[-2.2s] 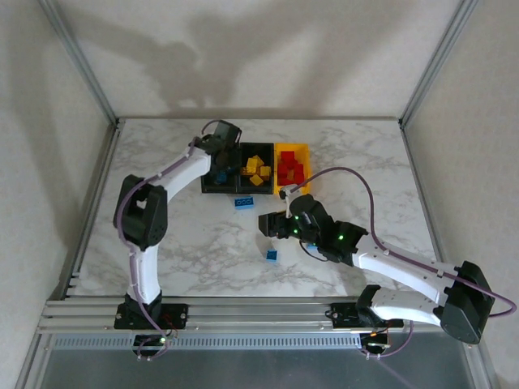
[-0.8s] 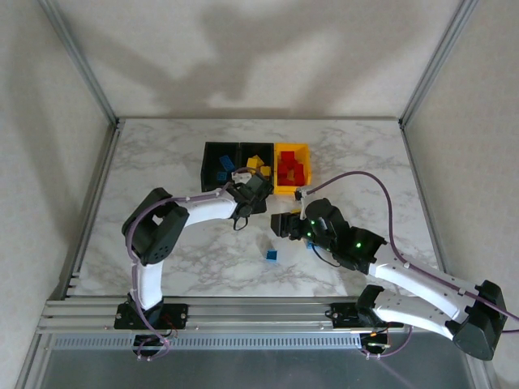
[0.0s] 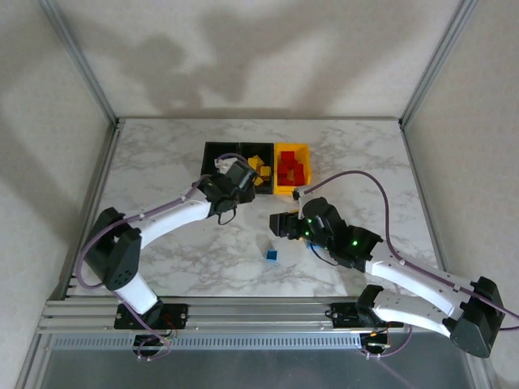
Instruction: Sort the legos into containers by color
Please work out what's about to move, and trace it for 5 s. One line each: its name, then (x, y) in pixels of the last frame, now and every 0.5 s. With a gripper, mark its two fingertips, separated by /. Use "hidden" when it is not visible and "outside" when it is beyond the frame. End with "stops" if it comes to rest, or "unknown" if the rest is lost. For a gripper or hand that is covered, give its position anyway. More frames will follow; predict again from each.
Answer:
robot's left gripper: (229, 191)/(246, 188) (213, 169)/(227, 159) (219, 162)/(230, 151) (219, 169)/(231, 157) (218, 171)/(231, 157) (233, 169)/(250, 158) (253, 222)/(272, 222) (259, 244)/(280, 247) (266, 254)/(277, 256) (256, 231)/(265, 231) (221, 182)/(229, 180)
robot's right gripper: (272, 217)/(290, 213) (270, 216)/(288, 212) (270, 216)/(288, 213) (270, 216)/(288, 213) (271, 218)/(289, 214) (281, 217)/(300, 216) (301, 218)/(320, 221) (313, 251)/(331, 257) (317, 255)/(334, 262) (312, 252)/(329, 259) (299, 243)/(316, 249)

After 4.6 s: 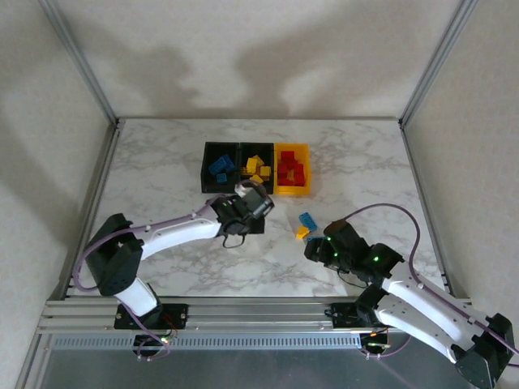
long blue lego brick: (308, 222) (308, 222) (308, 222) (308, 222) (308, 222) (308, 222) (307, 221) (281, 207) (249, 188) (217, 170) (216, 173)
robot's left gripper: (250, 222)/(258, 222) (219, 177)/(227, 175) (219, 173)/(228, 171) (215, 172)/(229, 168) (221, 197)/(237, 193) (217, 222)/(232, 217) (220, 221)/(235, 216) (210, 217)/(224, 211) (182, 203)/(195, 192) stops
robot's right gripper: (309, 250)/(326, 257) (298, 242)/(315, 248) (297, 241)/(314, 247) (296, 232)/(314, 236) (303, 216)/(321, 218) (297, 216)/(313, 216) (301, 216)/(309, 215) (286, 185)/(293, 185) (233, 165)/(240, 165) (213, 159)/(220, 159) (209, 158)/(221, 159)

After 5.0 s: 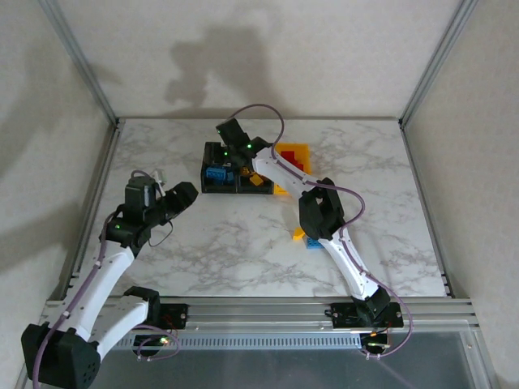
long blue lego brick: (316, 242) (316, 242) (316, 242) hidden hidden (316, 242) hidden hidden (218, 173) (218, 173) (218, 178)
robot's left gripper: (182, 199)/(194, 189) (204, 214)/(217, 207) (238, 236)/(252, 235) (249, 246)/(265, 246) (249, 244)/(265, 245) (249, 244)/(265, 245) (240, 231)/(255, 229) (204, 207)/(218, 198) (188, 201)/(201, 190) stops
robot's right gripper: (209, 158)/(221, 159) (245, 169)/(261, 169) (295, 223)/(317, 224) (310, 250)/(334, 254) (306, 246)/(330, 249) (307, 240)/(326, 243) (302, 227)/(320, 229) (255, 189)/(273, 189) (215, 161)/(232, 161) (208, 158)/(225, 159) (209, 157)/(227, 157)

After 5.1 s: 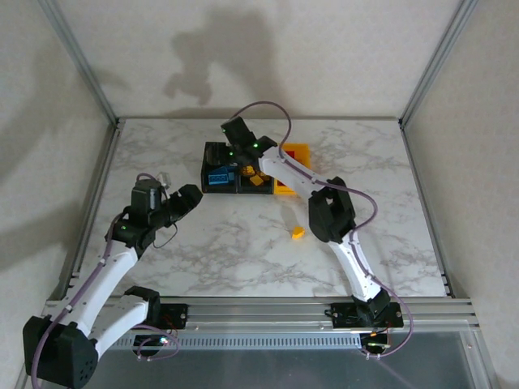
small yellow lego piece: (298, 233) (298, 233) (298, 233) (297, 232) (297, 232) hidden (262, 160) stops
robot's left gripper: (186, 203)/(199, 192) (212, 217)/(226, 209) (222, 223)/(237, 217) (223, 225)/(238, 219) (218, 222)/(234, 215) (216, 203)/(231, 194) (215, 194)/(230, 185) (212, 194)/(227, 184) (183, 177)/(208, 164) (132, 187)/(160, 172) (127, 202)/(154, 187)
robot's right gripper: (212, 157)/(230, 157) (254, 184)/(273, 184) (290, 227)/(309, 230) (293, 229)/(305, 231) (291, 221)/(300, 223) (265, 175)/(273, 176) (261, 153)/(271, 154) (260, 152)/(277, 154) (294, 154)/(323, 159) (353, 172)/(383, 183) (354, 192)/(383, 199)

